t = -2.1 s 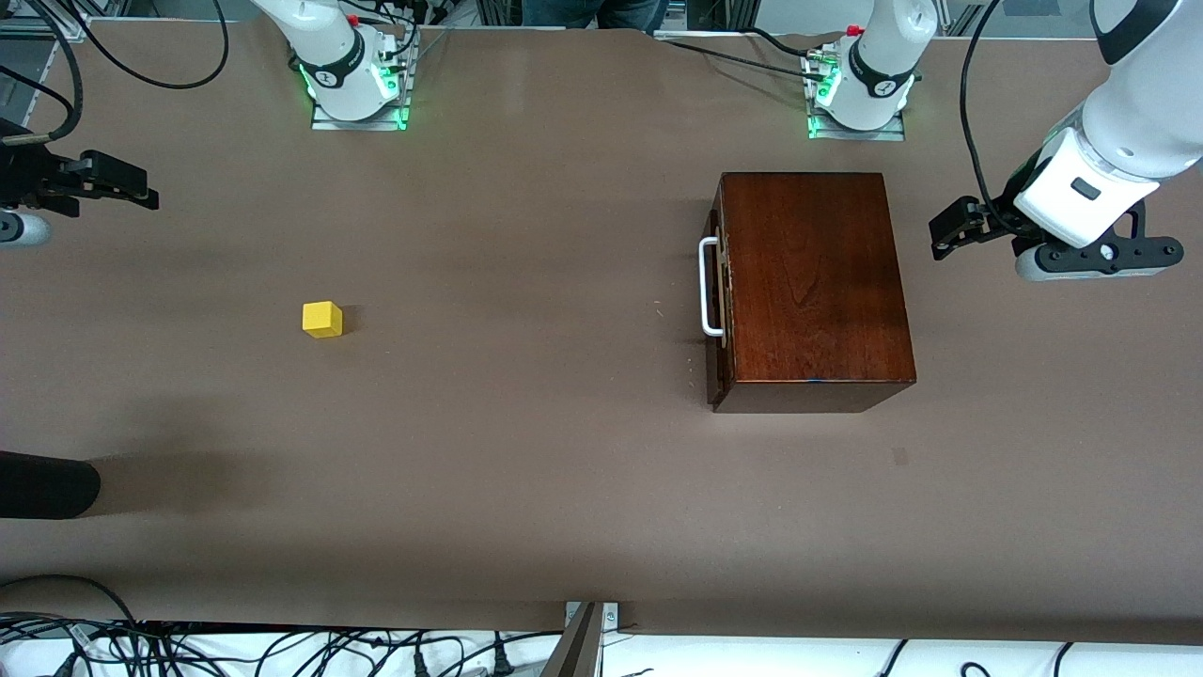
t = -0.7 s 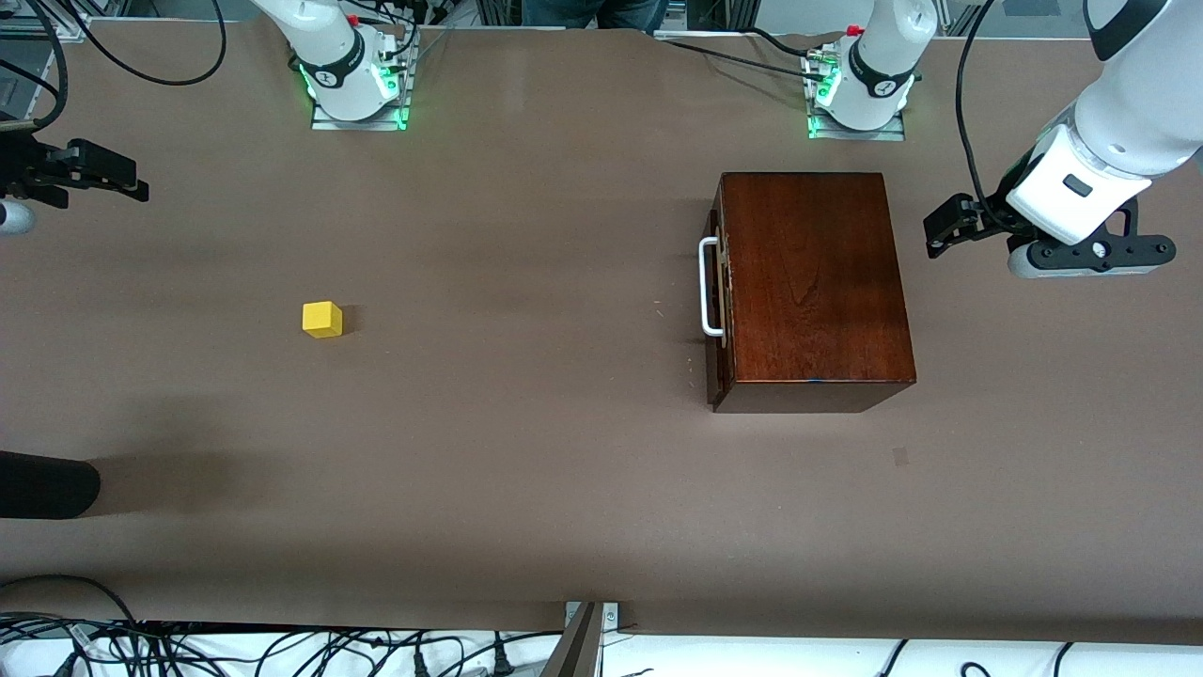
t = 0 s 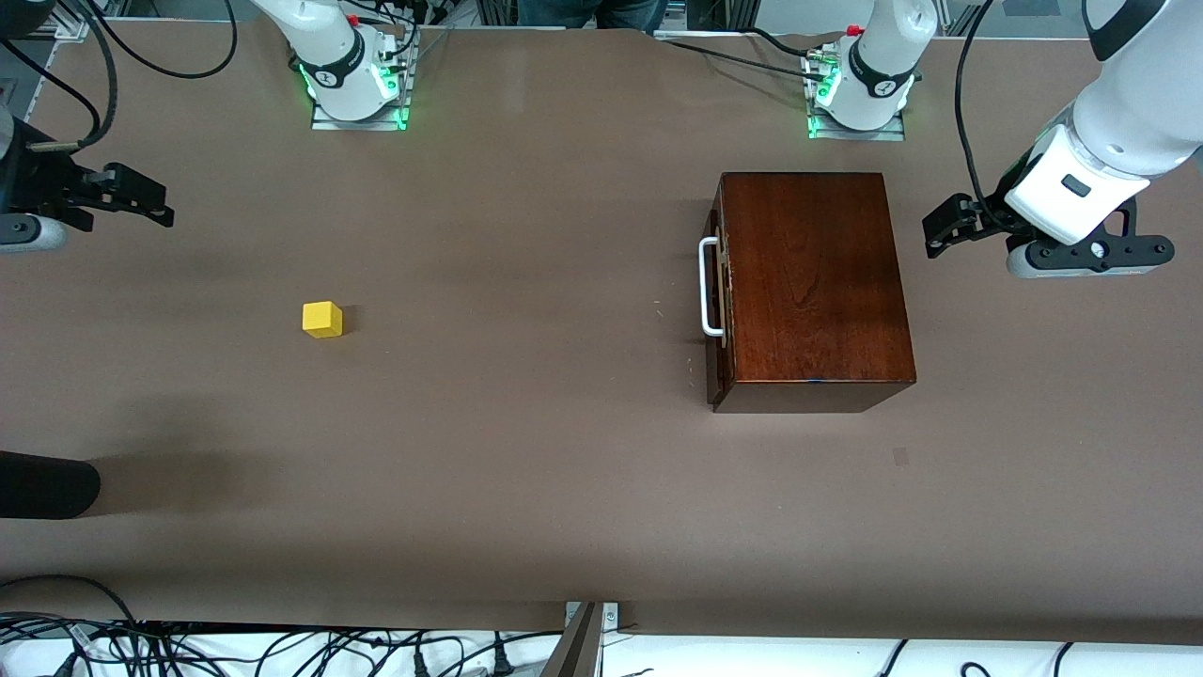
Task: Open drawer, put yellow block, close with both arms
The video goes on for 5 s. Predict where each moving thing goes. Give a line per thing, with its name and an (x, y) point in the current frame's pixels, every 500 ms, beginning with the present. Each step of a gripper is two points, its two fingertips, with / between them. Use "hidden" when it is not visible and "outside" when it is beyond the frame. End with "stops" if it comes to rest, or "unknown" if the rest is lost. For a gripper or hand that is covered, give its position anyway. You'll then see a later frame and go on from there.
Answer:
robot's left gripper: (931, 250)/(1006, 247) (931, 250)/(1006, 247) (931, 250)/(1006, 248) (932, 249)/(1006, 246) (928, 246)/(1003, 244) (932, 245)/(1006, 243) (868, 242)/(942, 241) (726, 219)/(794, 218) (668, 214)/(729, 210) (642, 222)/(697, 213) (641, 262)/(695, 253)
robot's right gripper: (94, 224)/(168, 220) (95, 224)/(169, 220) (97, 222)/(171, 218) (97, 220)/(171, 216) (99, 218)/(172, 215) (100, 218)/(173, 215) (104, 219)/(177, 215) (138, 238)/(205, 234) (201, 267)/(260, 263) (251, 286)/(303, 282) (270, 309)/(320, 305)

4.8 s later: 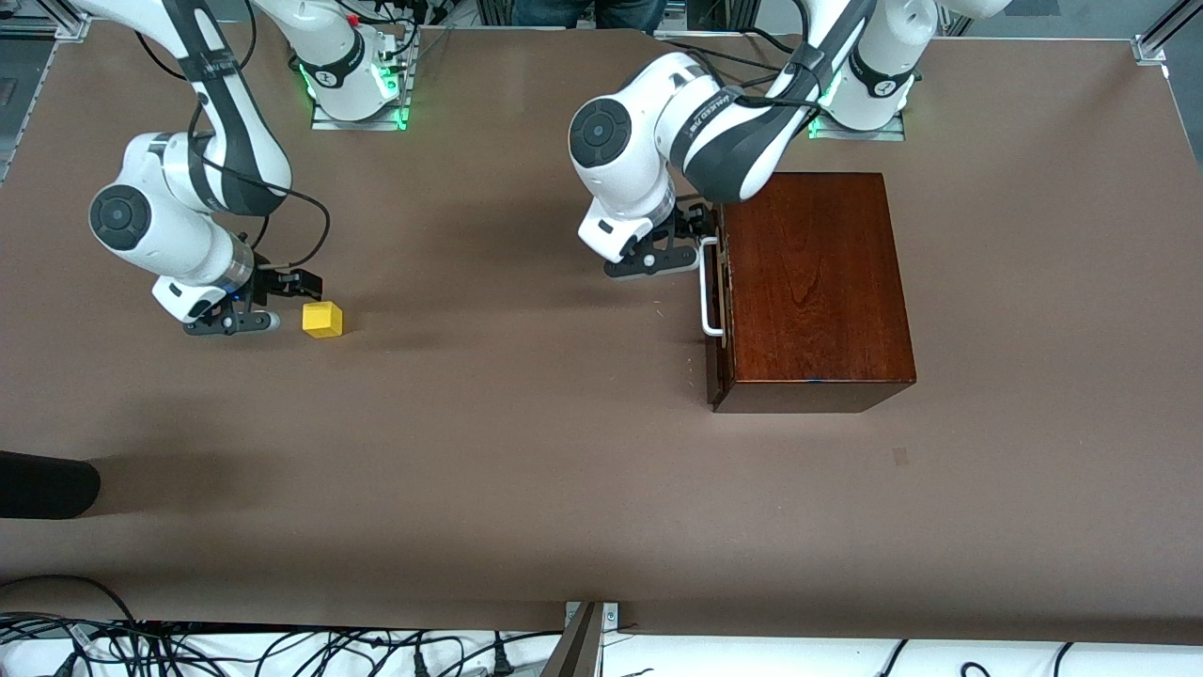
yellow block: (321, 320) (321, 320) (321, 320) (321, 320) (321, 320) (317, 322) (309, 325) (300, 328) stops
wooden drawer with white handle: (797, 288) (797, 288) (797, 288) (797, 288) (797, 288) (791, 288) (780, 288) (768, 288) (750, 288) (738, 288) (724, 288)
robot's left gripper: (641, 248)/(695, 238) (641, 279)/(695, 272) (648, 296)/(701, 288) (656, 303)/(709, 296) (655, 309)/(707, 303) (652, 312)/(704, 306) (639, 313)/(691, 307) (616, 306)/(667, 300) (602, 305)/(653, 299) (595, 305)/(646, 298) (567, 288)/(619, 283)
robot's right gripper: (264, 301)/(314, 297) (280, 315)/(329, 311) (292, 322)/(339, 318) (296, 323)/(342, 319) (308, 325)/(335, 322) (308, 325)/(335, 322) (301, 334)/(329, 331) (283, 330)/(313, 327) stops

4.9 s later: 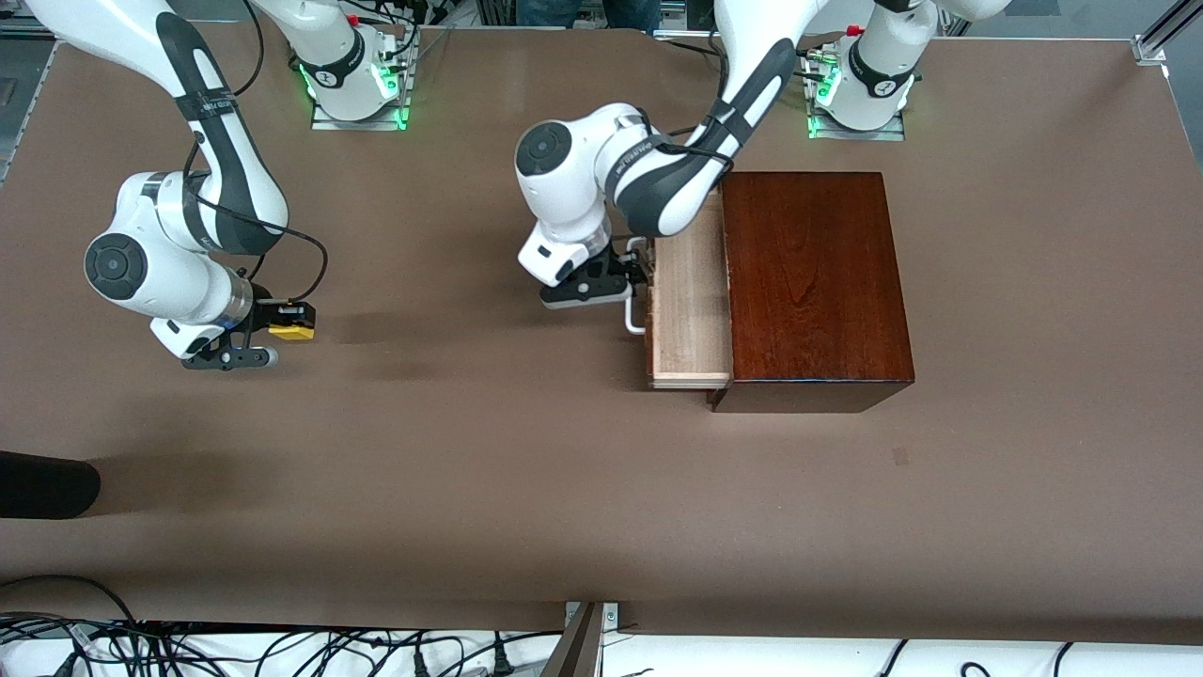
yellow block: (291, 325) (291, 325) (291, 325) (282, 316) (272, 299) (331, 276) (403, 253) (499, 245) (579, 251) (635, 255) (667, 263)
robot's left gripper: (579, 297)/(631, 290) (535, 266)/(587, 263) (539, 258)/(595, 253) (627, 245)/(692, 240) (754, 246)/(827, 245) (895, 219)/(971, 220) (979, 204)/(1054, 202) (981, 205)/(1057, 203) (998, 215)/(1074, 210) stops
robot's right gripper: (278, 325)/(308, 324) (278, 324)/(308, 323) (277, 326)/(307, 325) (270, 319)/(300, 317) (251, 301)/(284, 303) (314, 279)/(349, 287) (387, 247)/(418, 265) (490, 239)/(508, 270) (572, 241)/(578, 276) (633, 246)/(635, 277) (669, 247)/(672, 277)

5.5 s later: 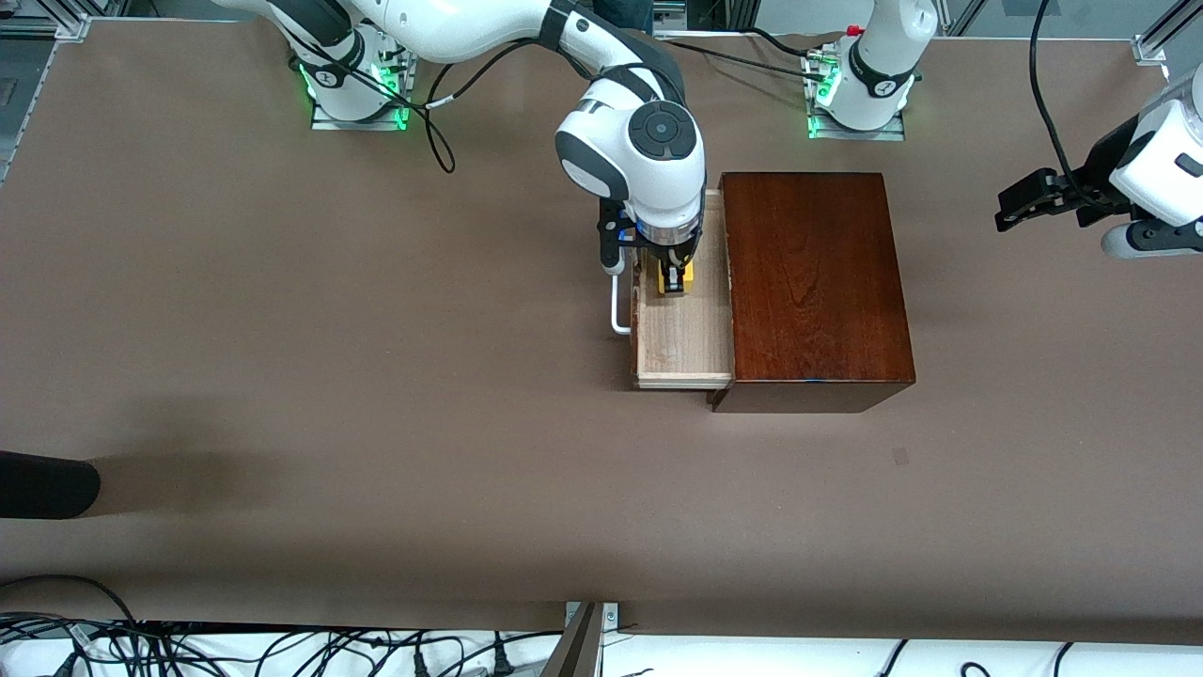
robot's left gripper: (1001, 223)/(1077, 217) (1001, 225)/(1077, 220) (1001, 228)/(1076, 222) (1001, 229)/(1077, 223) (1004, 230)/(1080, 225) (1006, 229)/(1084, 224) (992, 227)/(1070, 220) (858, 209)/(929, 186) (715, 222)/(771, 186) (617, 244)/(660, 203) (575, 243)/(599, 212)
robot's right gripper: (673, 261)/(674, 290) (678, 260)/(680, 289) (679, 266)/(681, 295) (680, 254)/(682, 302) (678, 256)/(680, 305) (636, 233)/(630, 290) (505, 212)/(507, 278) (349, 257)/(378, 319) (198, 258)/(252, 300) (119, 246)/(187, 265) (109, 227)/(178, 228)

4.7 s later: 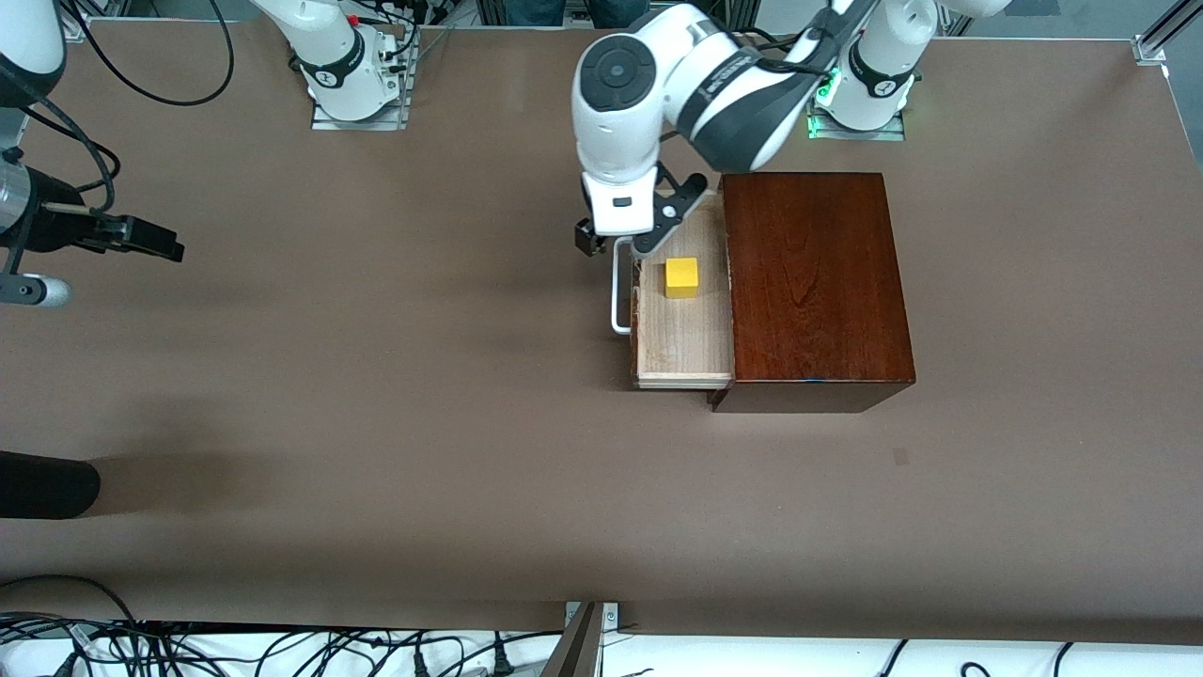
wooden drawer with white handle: (710, 288) (710, 288) (710, 288) (710, 288) (710, 288) (712, 288) (718, 291) (732, 292) (755, 291) (786, 289) (801, 288)
robot's left gripper: (597, 246)/(635, 204) (574, 242)/(589, 224) (579, 255)/(579, 255) (602, 287)/(603, 287) (604, 289)/(604, 288) (597, 281)/(597, 281) (604, 288)/(604, 288) (613, 293)/(614, 292) (642, 291)/(642, 290) (683, 290)/(684, 289) (697, 290)/(698, 290)
robot's right gripper: (107, 245)/(177, 252) (125, 222)/(195, 222) (153, 232)/(223, 230) (133, 233)/(204, 228) (109, 240)/(180, 234) (105, 243)/(177, 237) (99, 245)/(172, 238) (83, 252)/(157, 245) stops

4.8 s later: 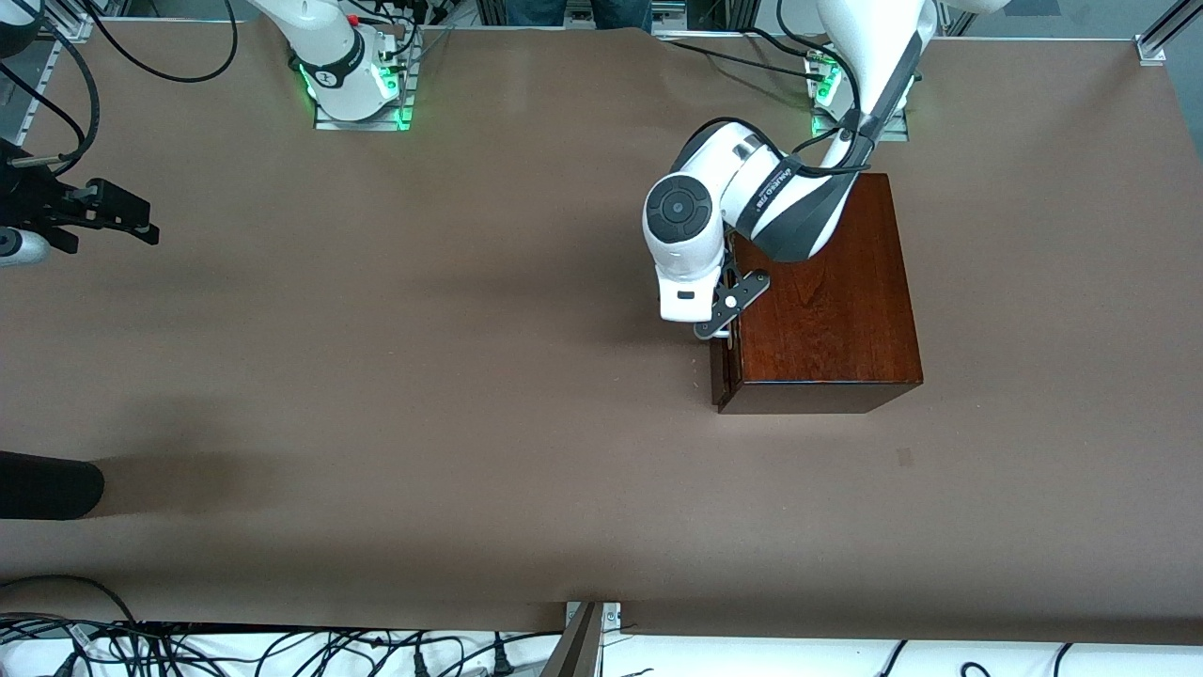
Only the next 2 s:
robot's left gripper: (697, 291)/(698, 290) (676, 269)/(687, 261) (734, 258)/(784, 229) (860, 235)/(930, 219) (961, 213)/(1037, 211)

